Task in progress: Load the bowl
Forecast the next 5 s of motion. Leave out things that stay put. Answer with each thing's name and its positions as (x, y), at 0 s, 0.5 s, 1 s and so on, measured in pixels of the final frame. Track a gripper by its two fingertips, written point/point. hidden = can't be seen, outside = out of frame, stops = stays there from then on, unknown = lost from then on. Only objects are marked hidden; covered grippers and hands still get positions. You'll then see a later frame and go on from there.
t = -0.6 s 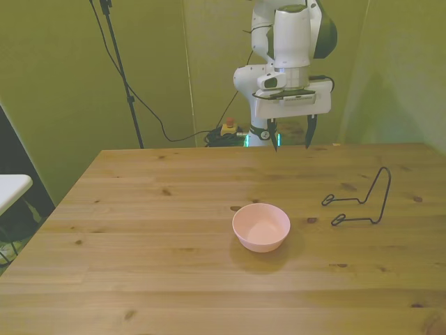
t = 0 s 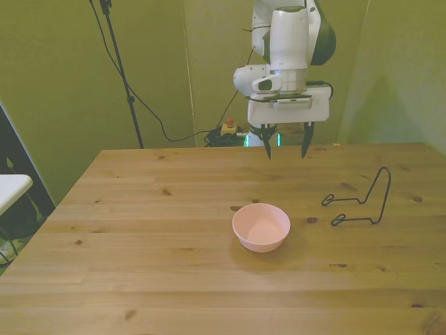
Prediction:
pink bowl: (261, 228) (261, 228) (261, 228) (261, 228) (261, 227) (257, 227) (262, 216) (303, 171) (334, 162) (355, 167) (360, 177)
gripper: (271, 156)/(301, 155) (265, 170)/(301, 171) (266, 203)/(303, 207) (264, 224)/(299, 230) (266, 229)/(294, 234) (272, 231)/(284, 233) (279, 228)/(280, 228) (329, 174)/(329, 174) (356, 147)/(356, 147) (369, 151)/(369, 151) (373, 158)/(373, 158)

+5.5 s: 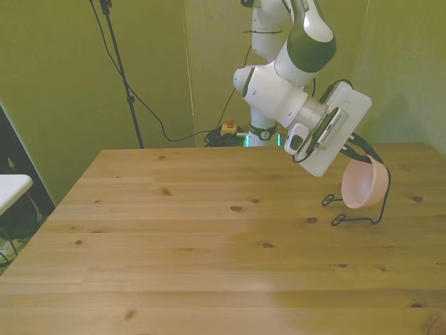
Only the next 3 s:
pink bowl: (364, 182) (366, 191) (366, 191) (364, 193) stops
gripper: (378, 163)/(378, 163) (379, 171)/(379, 171) (379, 172)/(379, 172) (377, 174)/(377, 174) (376, 175)/(376, 175) (368, 177)/(378, 165) (341, 159)/(362, 138)

